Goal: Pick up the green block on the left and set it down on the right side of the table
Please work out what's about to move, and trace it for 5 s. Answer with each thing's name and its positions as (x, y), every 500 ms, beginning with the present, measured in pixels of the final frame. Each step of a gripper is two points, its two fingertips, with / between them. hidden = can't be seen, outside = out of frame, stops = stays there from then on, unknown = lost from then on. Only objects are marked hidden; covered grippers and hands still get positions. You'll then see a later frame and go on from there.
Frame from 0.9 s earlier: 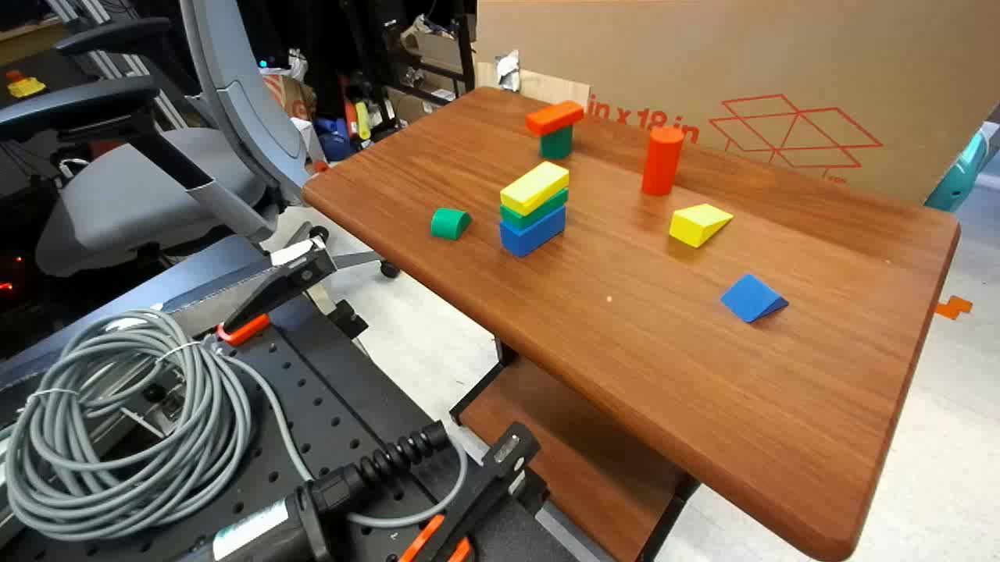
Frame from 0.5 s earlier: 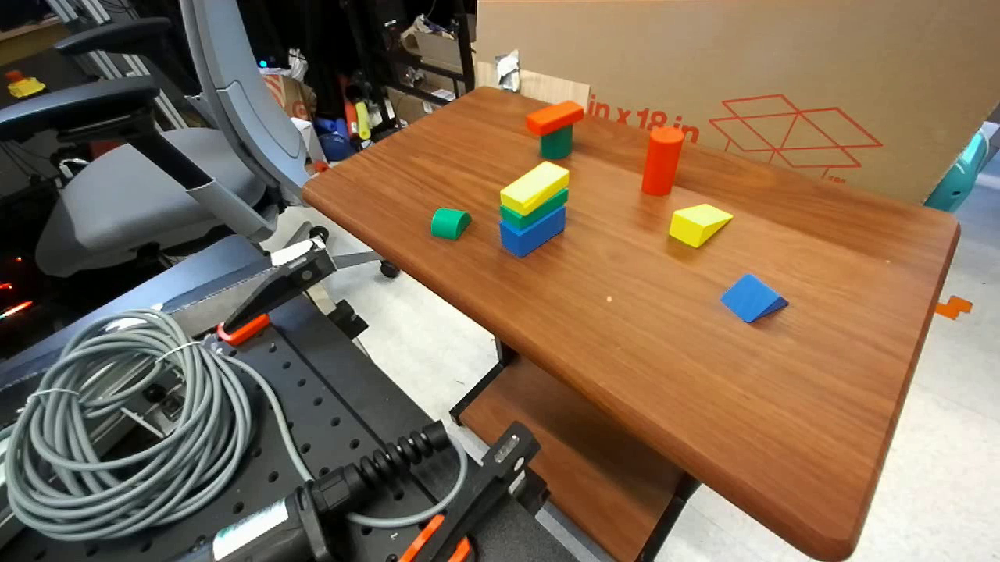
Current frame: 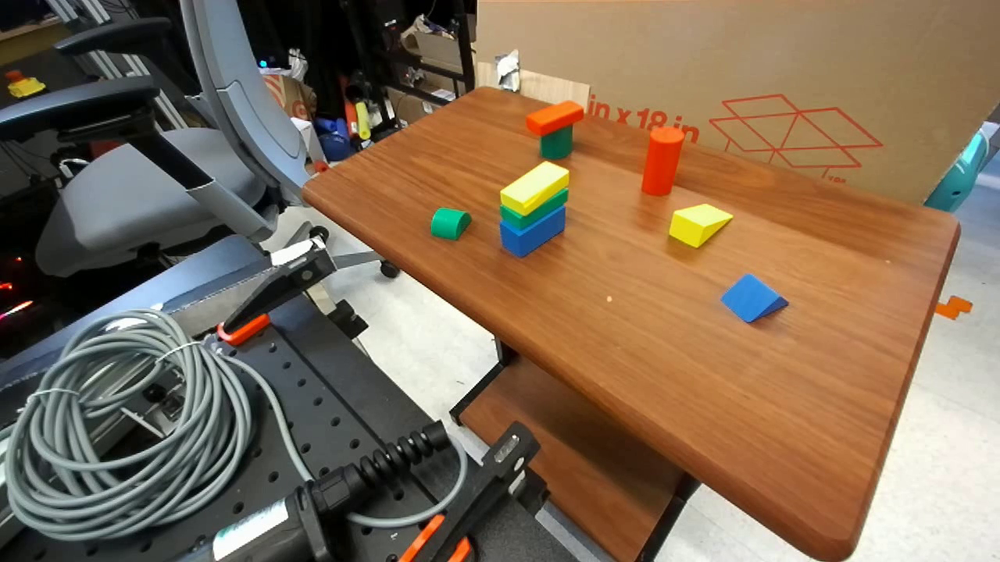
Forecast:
green half-cylinder block: (450, 223) (450, 223) (450, 223) (450, 223) (450, 223) (450, 223) (449, 223) (444, 221) (435, 214) (416, 151) (457, 54)
gripper: outside outside (381, 81)/(323, 75) (454, 157)/(387, 149) (470, 196)/(398, 192) (477, 215)/(406, 209) (466, 232)/(396, 222) (455, 228)/(407, 221) (451, 220)/(426, 217) (430, 163)/(405, 158) (472, 59)/(444, 53)

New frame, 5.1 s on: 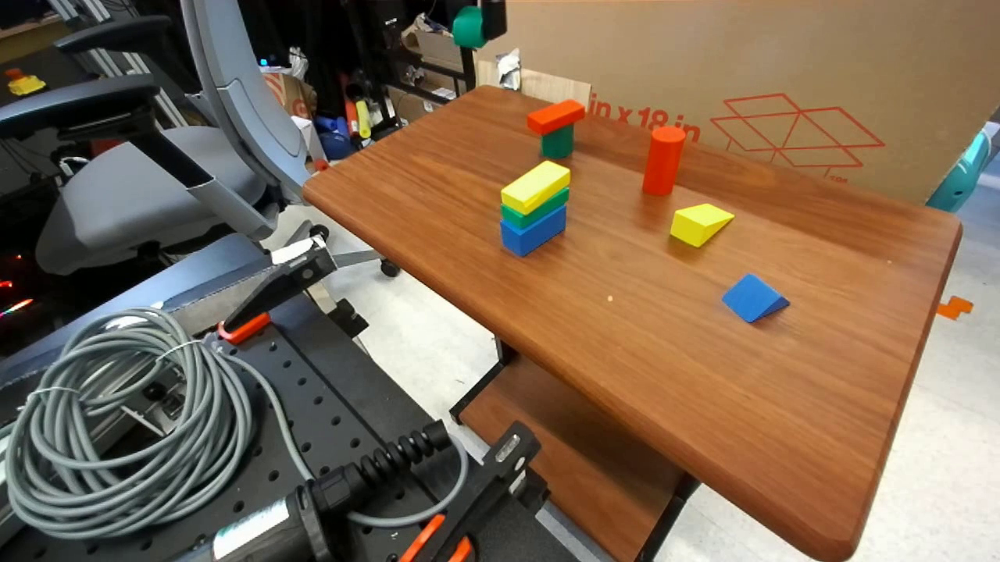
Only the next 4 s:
green half-cylinder block: (472, 27) (569, 69) (617, 180) (641, 257) (660, 275) (671, 272) (656, 270) stops
gripper: (498, 40)/(469, 33) (611, 77)/(575, 64) (624, 217)/(591, 194) (657, 293)/(626, 267) (673, 311)/(645, 287) (681, 300)/(653, 277) (685, 265)/(631, 223) (737, 41)/outside outside

